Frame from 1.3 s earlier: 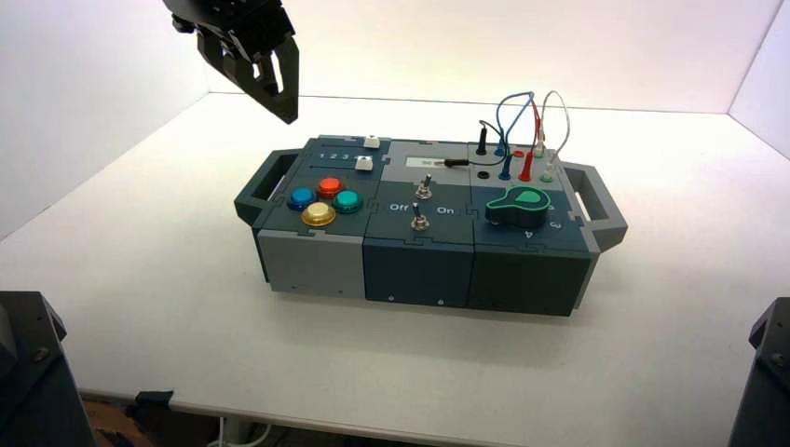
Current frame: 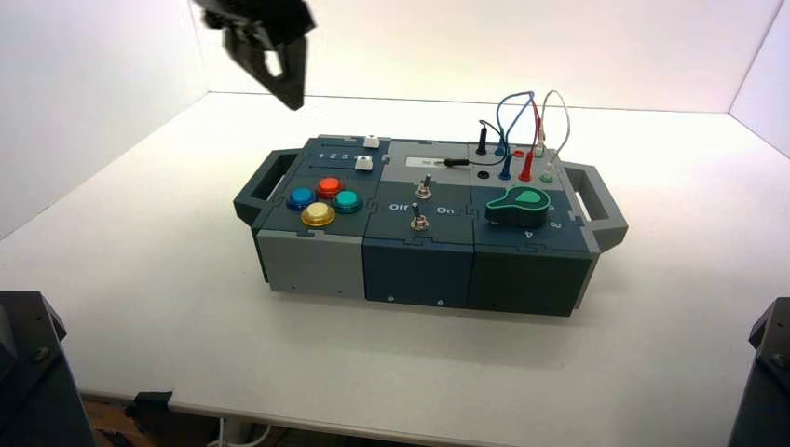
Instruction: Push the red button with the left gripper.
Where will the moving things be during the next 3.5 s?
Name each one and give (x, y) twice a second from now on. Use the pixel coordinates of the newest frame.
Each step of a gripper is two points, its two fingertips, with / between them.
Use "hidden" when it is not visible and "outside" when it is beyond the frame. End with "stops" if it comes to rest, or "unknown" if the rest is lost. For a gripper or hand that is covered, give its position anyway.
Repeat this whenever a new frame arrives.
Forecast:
robot's left gripper: (289, 104)/(289, 104) (306, 164)/(306, 164) (324, 174)/(325, 174) (329, 189)/(329, 190) (333, 188)/(333, 188) (336, 101)/(337, 102) (250, 62)/(311, 103) (252, 65)/(312, 107)

